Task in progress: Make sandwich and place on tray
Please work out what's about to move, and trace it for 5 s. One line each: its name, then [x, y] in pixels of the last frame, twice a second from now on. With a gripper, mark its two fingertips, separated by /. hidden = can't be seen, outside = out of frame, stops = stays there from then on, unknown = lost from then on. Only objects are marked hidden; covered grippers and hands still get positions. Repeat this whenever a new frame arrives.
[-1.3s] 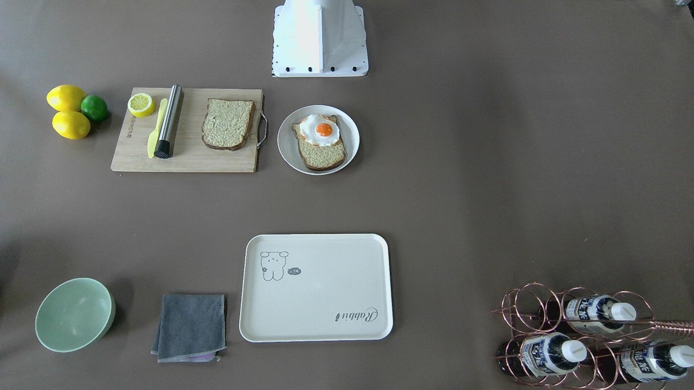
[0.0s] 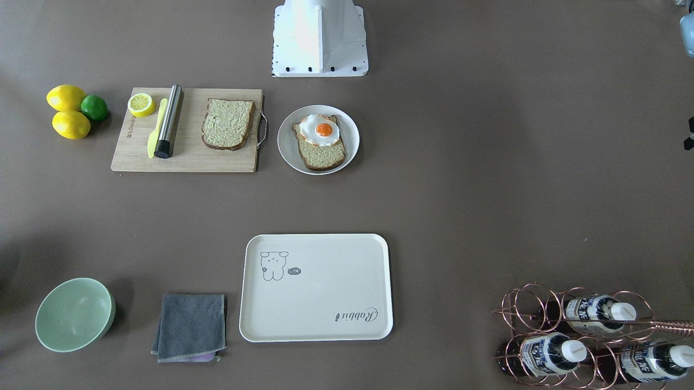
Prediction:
robot's left gripper: outside/[688, 146] outside/[666, 149] [681, 177]/[639, 160] [663, 193]/[622, 171] [656, 195]/[616, 173] [643, 195]/[604, 173] [621, 199]/[582, 179] [613, 203]/[574, 184] stops
robot's right gripper: outside [1, 148]/outside [66, 155]/[22, 166] [123, 139]/[83, 147] [163, 133]/[125, 141] [193, 127]/[157, 135] [209, 123]/[174, 130] [222, 122]/[189, 127] [226, 123]/[194, 129] [228, 121]/[197, 126] [226, 123]/[204, 127]

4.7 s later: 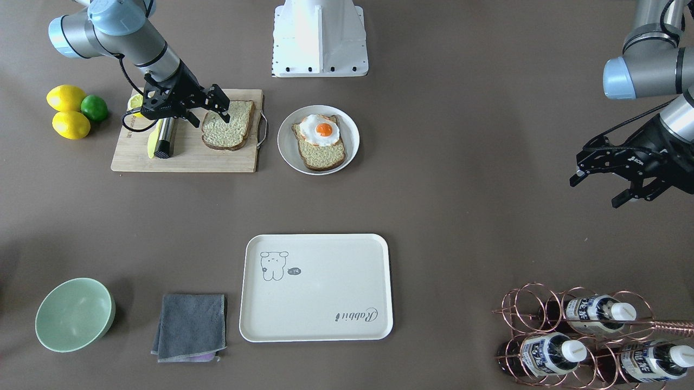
plain bread slice: [228, 124] [228, 124] [231, 123] [234, 123] [243, 117] [264, 118] [288, 121] [309, 124] [314, 129] stops
robot's right gripper: [228, 121]/[199, 126] [225, 123]/[203, 127] [219, 126]/[209, 127] [217, 122]/[215, 122] [220, 116]/[218, 117] [252, 117]/[250, 117] [278, 119]/[276, 120] [292, 122]/[291, 122] [299, 127]/[297, 128] stops

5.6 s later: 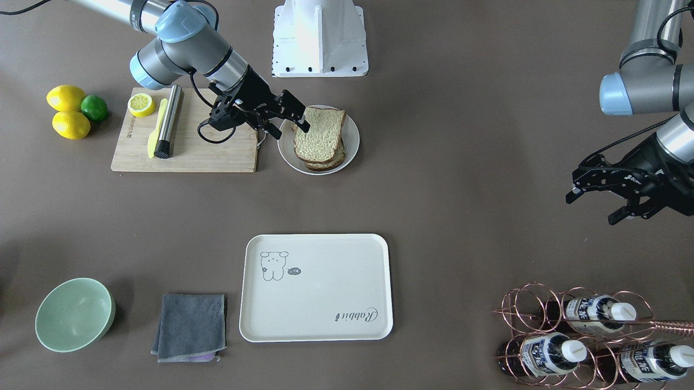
robot's left gripper: [608, 221]/[569, 201] [562, 220]/[523, 204] [429, 194]/[391, 180] [392, 170]/[355, 153] [389, 160]/[355, 145] [374, 144]/[343, 132] [366, 142]/[346, 134] [363, 142]/[348, 136] [359, 138]/[347, 133] [360, 138]/[347, 133] [363, 143]/[351, 139]
robot's right gripper: [308, 131]/[283, 138] [279, 153]/[250, 156] [164, 196]/[131, 197] [55, 215]/[12, 208] outside outside outside outside outside stops

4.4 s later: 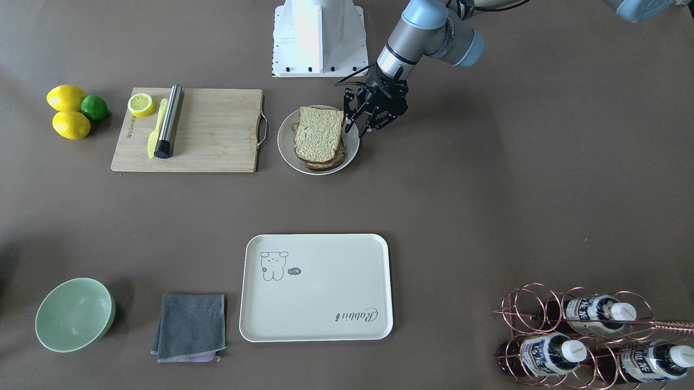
plain bread slice: [320, 134] [320, 134] [320, 134] [320, 133] [320, 129] [316, 125] [312, 122] [307, 122] [298, 132] [291, 149] [293, 195]
round white plate: [318, 140] [318, 140] [318, 140] [318, 139] [319, 135] [315, 131] [311, 127] [306, 127] [296, 136] [289, 153] [291, 198]
bread slice topped with egg: [320, 143] [320, 143] [320, 143] [320, 142] [321, 139] [317, 135] [313, 131] [307, 132] [298, 140] [291, 157] [294, 203]
robot's left gripper: [359, 138]/[347, 132] [362, 143]/[350, 138] [364, 146]/[352, 142] [362, 146]/[352, 143] [357, 144]/[355, 143] [359, 144]/[357, 143] [355, 139]/[353, 139] [345, 132]/[343, 132] [330, 129]/[329, 129] [331, 146]/[330, 146] [335, 187]/[333, 188]

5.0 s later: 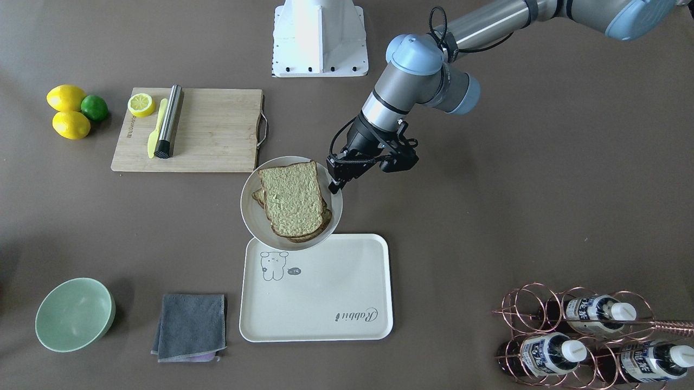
plain bread slice: [293, 199] [301, 256] [305, 277] [306, 280] stops
round white plate: [292, 203] [302, 260] [306, 281] stops
bread slice topped with egg: [294, 207] [304, 263] [308, 283] stops
robot's left gripper: [335, 192]/[333, 192] [340, 240]/[338, 241] [351, 266]/[350, 266] [349, 264]/[347, 265] [349, 263]/[348, 264] [356, 262]/[349, 265] [372, 258]/[344, 269] [404, 249]/[371, 258] [446, 241]/[406, 240] [490, 250]/[445, 243] [565, 245]/[518, 232]

